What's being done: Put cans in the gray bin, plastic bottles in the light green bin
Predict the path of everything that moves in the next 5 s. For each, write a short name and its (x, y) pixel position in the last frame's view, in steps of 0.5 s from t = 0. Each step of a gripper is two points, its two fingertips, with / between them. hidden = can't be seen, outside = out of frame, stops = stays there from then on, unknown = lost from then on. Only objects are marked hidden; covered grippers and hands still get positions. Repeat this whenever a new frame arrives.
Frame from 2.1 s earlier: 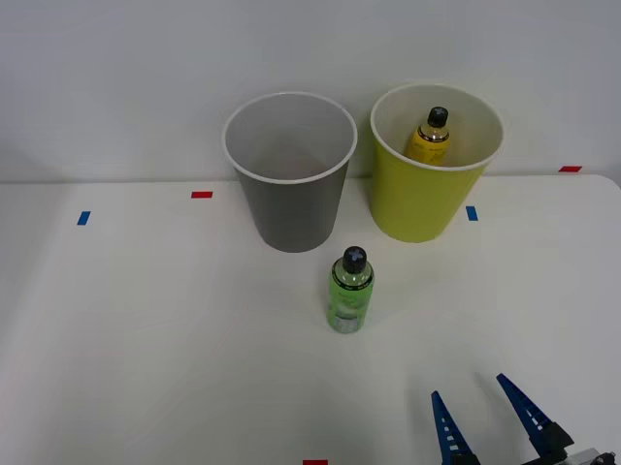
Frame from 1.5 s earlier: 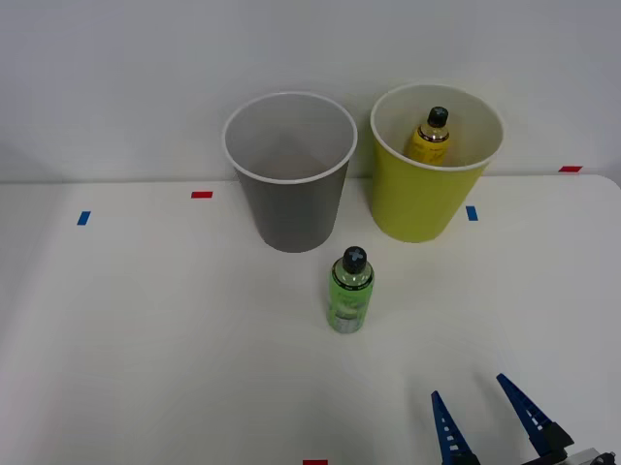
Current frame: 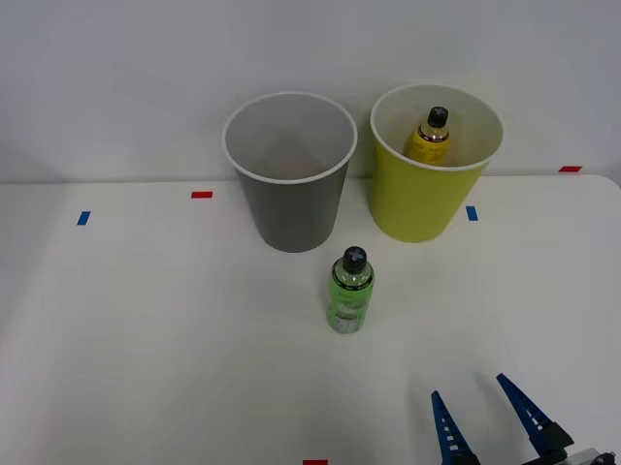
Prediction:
green-labeled plastic bottle: (350, 292) (350, 292) (350, 292) (350, 292) (350, 292) (350, 292) (350, 292) (350, 292) (351, 291) (352, 290) (376, 296)
robot's right gripper: (438, 396)/(499, 380) (433, 404)/(491, 390) (428, 398)/(492, 376) (405, 384)/(468, 359) (369, 359)/(427, 327) (335, 318)/(391, 287) (307, 290)/(362, 262) (305, 278)/(361, 250) (320, 276)/(354, 259) (335, 268)/(346, 262) (357, 271)/(370, 266)

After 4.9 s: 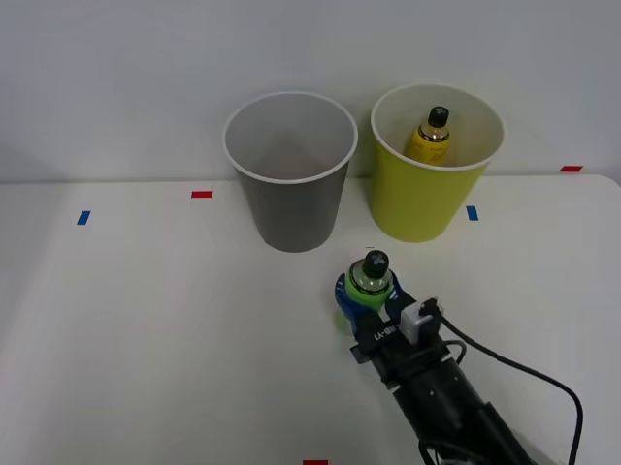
green-labeled plastic bottle: (364, 294) (410, 268) (455, 204) (480, 123) (472, 71) (462, 70) (450, 72) (412, 157) (409, 167) stops
robot's right gripper: (346, 270)/(359, 265) (405, 262)/(418, 258) (454, 184)/(466, 184) (479, 76)/(489, 80) (474, 30)/(484, 35) (459, 35)/(470, 38) (440, 40)/(463, 45) (426, 37)/(468, 49) (425, 37)/(468, 48) (443, 50)/(488, 59) (471, 120)/(519, 126)

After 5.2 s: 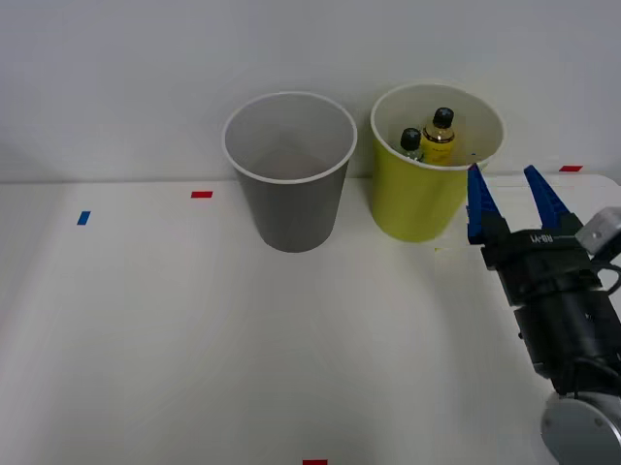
robot's right gripper: (477, 160)/(526, 163) (483, 244)/(540, 241) (487, 286)/(548, 278) (488, 316)/(546, 309) (479, 367)/(530, 361) (463, 402)/(515, 389) (470, 400)/(523, 392) (475, 412)/(529, 406) stops

